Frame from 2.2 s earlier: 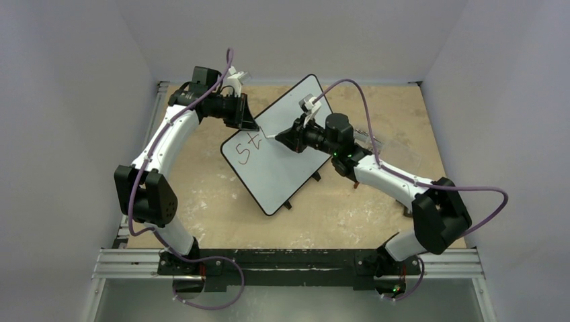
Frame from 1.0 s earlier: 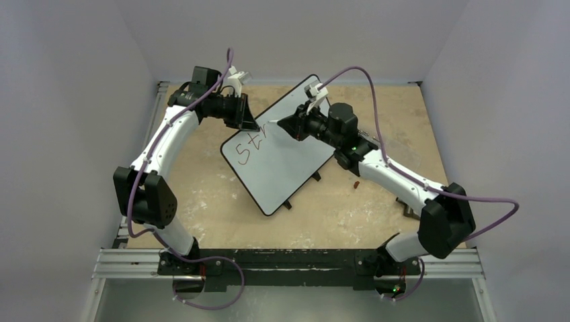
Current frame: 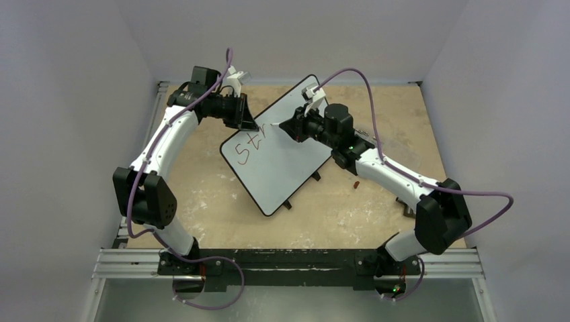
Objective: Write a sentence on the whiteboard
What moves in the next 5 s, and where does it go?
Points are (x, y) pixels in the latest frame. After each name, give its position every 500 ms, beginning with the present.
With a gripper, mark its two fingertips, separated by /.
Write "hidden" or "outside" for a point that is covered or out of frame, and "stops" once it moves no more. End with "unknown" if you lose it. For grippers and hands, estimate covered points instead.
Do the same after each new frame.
white marker pen: (287, 126) (285, 129) (287, 130) (288, 128) (289, 128) (294, 127) (295, 125) (293, 125) (295, 130) (296, 133) (293, 124)
robot's right gripper: (281, 124)/(283, 123) (279, 127)/(281, 126) (282, 132)/(284, 131) (283, 124)/(285, 123) (280, 130)/(282, 129) (291, 122)/(293, 121) (290, 120)/(291, 119) (288, 122)/(289, 121) (289, 128)/(291, 127) (291, 132)/(292, 131) (288, 122)/(289, 121)

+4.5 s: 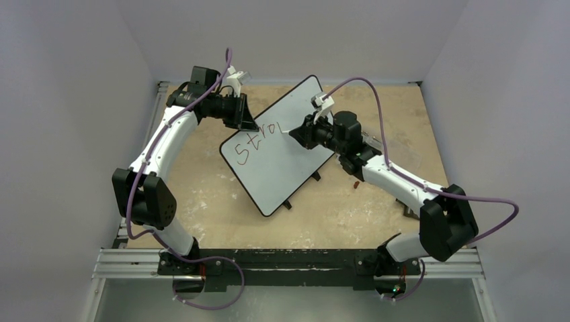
white marker pen: (297, 133) (293, 124) (295, 118) (297, 122) (300, 123) (305, 119) (305, 112) (304, 110) stops
robot's right gripper: (291, 131)/(292, 131) (288, 121)/(289, 120) (291, 116)/(293, 115) (293, 120)/(295, 120) (296, 121)/(297, 120) (301, 116)/(302, 116) (301, 111)/(303, 110) stops

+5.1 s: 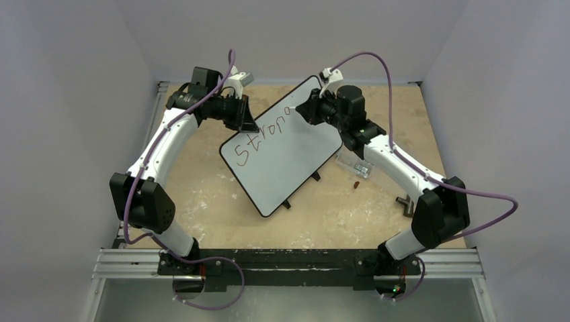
white marker pen: (303, 109) (303, 109) (303, 111) (305, 121) (305, 127) (306, 121) (319, 103) (321, 108) (318, 108) (317, 104) (313, 104)
robot's right gripper: (298, 107)/(300, 107) (297, 107)/(299, 106) (297, 110)/(299, 110) (300, 120)/(302, 120) (299, 127)/(301, 127) (297, 124)/(298, 123) (316, 99)/(318, 98) (316, 104)/(318, 104) (313, 105)/(315, 105) (313, 101)/(314, 101) (309, 101)/(311, 101)

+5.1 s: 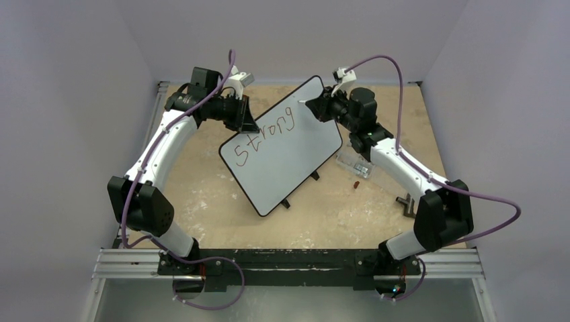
white marker pen: (313, 104) (313, 107) (314, 108) (314, 101) (314, 103) (316, 108) (320, 107) (325, 105) (323, 105) stops
robot's right gripper: (308, 102)/(309, 102) (305, 106)/(307, 105) (310, 107)/(311, 106) (309, 98)/(311, 98) (310, 103)/(311, 102) (312, 106)/(313, 106) (316, 105)/(318, 105) (322, 100)/(324, 99) (319, 102)/(321, 102) stops

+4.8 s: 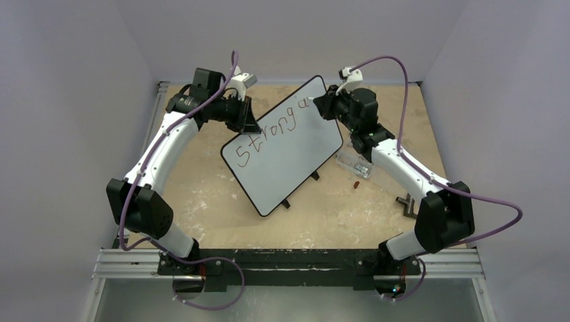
white marker pen: (321, 102) (323, 100) (326, 99) (324, 96) (322, 94) (322, 100) (323, 105) (324, 108) (327, 106) (329, 99) (335, 111)
robot's right gripper: (316, 99)/(318, 99) (318, 98)/(320, 97) (322, 96)/(324, 96) (323, 93)/(324, 93) (318, 91)/(320, 91) (318, 92)/(319, 92) (318, 102)/(320, 102) (319, 105)/(321, 105) (323, 103)/(324, 103) (325, 95)/(326, 95) (331, 105)/(333, 105)

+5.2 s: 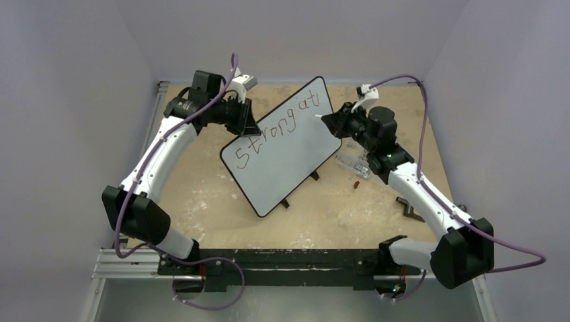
white marker pen: (329, 120) (311, 140) (294, 158) (278, 173) (271, 179) (270, 180) (268, 182) (268, 182) (264, 186) (267, 188) (273, 188)
robot's right gripper: (324, 116)/(326, 116) (304, 135)/(305, 134) (288, 155)/(289, 153) (269, 170)/(270, 169) (262, 181)/(263, 179) (259, 185)/(260, 183) (261, 180)/(262, 179) (262, 179)/(264, 177) (257, 183)/(258, 181) (257, 187)/(258, 185) (267, 183)/(269, 181)

